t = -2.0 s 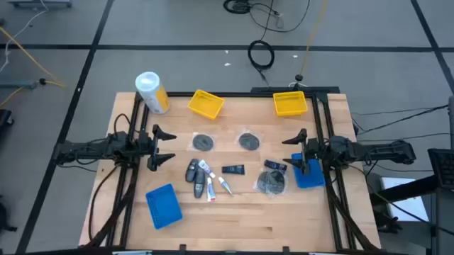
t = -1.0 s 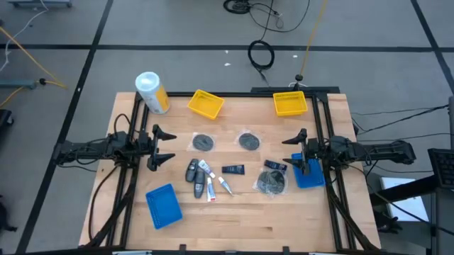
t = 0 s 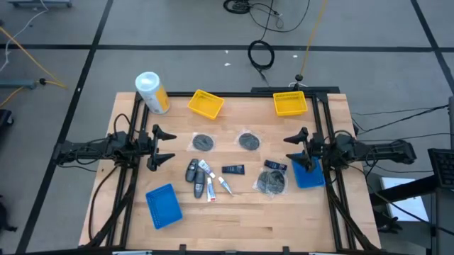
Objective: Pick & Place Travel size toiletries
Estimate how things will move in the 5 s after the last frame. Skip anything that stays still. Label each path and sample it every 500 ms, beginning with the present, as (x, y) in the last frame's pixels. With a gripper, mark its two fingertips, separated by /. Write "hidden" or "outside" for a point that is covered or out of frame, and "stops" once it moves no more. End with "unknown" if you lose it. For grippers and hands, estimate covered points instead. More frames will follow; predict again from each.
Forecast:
robot's left gripper: (178, 137)/(176, 154) (177, 136)/(177, 153) (176, 135)/(176, 153) (177, 141)/(174, 159) (178, 138)/(178, 151) (183, 140)/(183, 143) stops
robot's right gripper: (287, 156)/(284, 143) (282, 139)/(287, 129) (282, 136)/(290, 130) (275, 156)/(275, 156) (272, 161)/(272, 161) (272, 158)/(272, 157) (269, 156)/(269, 155) (267, 161)/(268, 153) (266, 164)/(268, 153) (267, 164)/(269, 156) (259, 161)/(260, 156)

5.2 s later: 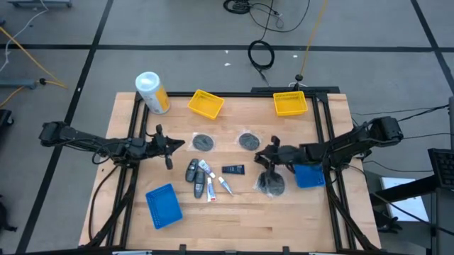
black toiletry tube: (265, 161) (269, 147) (273, 132) (277, 118) hidden hidden hidden hidden (289, 105) stops
robot's right gripper: (253, 159)/(254, 153) (250, 147)/(253, 141) (254, 130)/(259, 125) (273, 101)/(277, 96) (283, 98)/(284, 93) (279, 102)/(280, 96) (279, 100)/(279, 93) (253, 129)/(254, 122) (240, 169)/(238, 157) (228, 171)/(227, 159) (228, 172)/(228, 162)

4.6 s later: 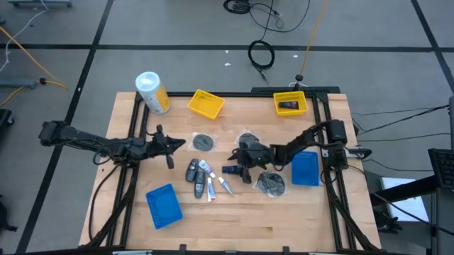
black toiletry tube: (233, 169) (233, 168) (236, 166) (258, 141) (280, 116) hidden hidden hidden hidden hidden hidden
robot's right gripper: (227, 172)/(227, 160) (228, 171)/(228, 163) (231, 168)/(231, 164) (251, 146)/(251, 141) (286, 103)/(287, 99) (290, 106)/(290, 101) (289, 107)/(289, 103) (286, 107)/(287, 100) (289, 102)/(291, 95) (302, 112)/(305, 103) (303, 105)/(303, 103)

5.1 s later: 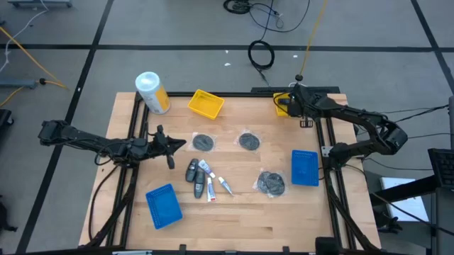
wrapped round grey pad: (203, 142) (203, 142) (203, 142) (203, 142) (203, 142) (203, 142) (203, 142) (203, 142) (217, 144) (222, 149) (222, 155)
robot's left gripper: (187, 141)/(187, 141) (187, 141)/(187, 142) (187, 141)/(187, 142) (187, 141)/(187, 142) (192, 146)/(192, 146) (195, 137)/(197, 139) (190, 132)/(199, 143) (189, 134)/(196, 145) (206, 139)/(210, 146) (217, 146)/(217, 146) (220, 146)/(220, 146)
robot's right gripper: (301, 104)/(301, 104) (289, 107)/(289, 106) (288, 107)/(290, 99) (256, 132)/(256, 124) (257, 164)/(256, 158) (245, 185)/(244, 179) stops

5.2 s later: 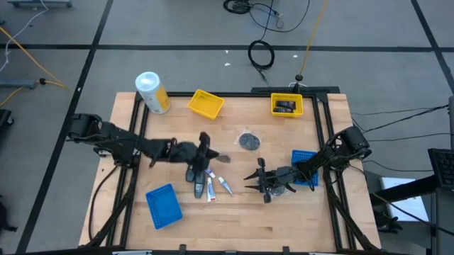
wrapped round grey pad: (221, 158) (216, 162) (199, 192) (186, 203) (175, 207) (172, 208) (169, 207) (165, 204) stops
robot's left gripper: (219, 153)/(219, 154) (212, 161)/(212, 161) (198, 193)/(198, 193) (172, 195)/(172, 195) (169, 194)/(169, 194) (163, 195)/(164, 196) (155, 199)/(155, 199) (159, 189)/(159, 191) (156, 182)/(161, 191) (164, 179)/(167, 184) (163, 194)/(163, 194)
robot's right gripper: (244, 187)/(243, 180) (244, 186)/(243, 180) (243, 184)/(243, 178) (241, 173)/(241, 167) stops

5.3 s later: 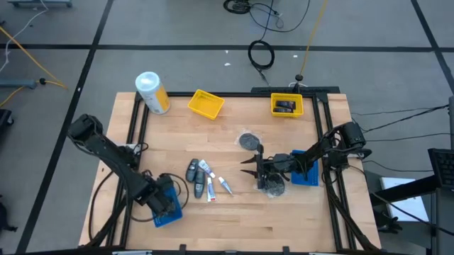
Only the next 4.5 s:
wrapped round grey pad: (163, 205) (160, 197) (157, 189) (156, 184) stops
blue plastic basket: (164, 205) (161, 196) (157, 187) (156, 182) stops
robot's left gripper: (157, 193)/(157, 194) (158, 181)/(162, 189) (161, 173)/(161, 174) (160, 161)/(160, 165) (159, 157)/(162, 168) (193, 157)/(198, 163) (189, 157)/(200, 165) (188, 167)/(198, 174) (189, 166)/(196, 171) (190, 163)/(195, 171)

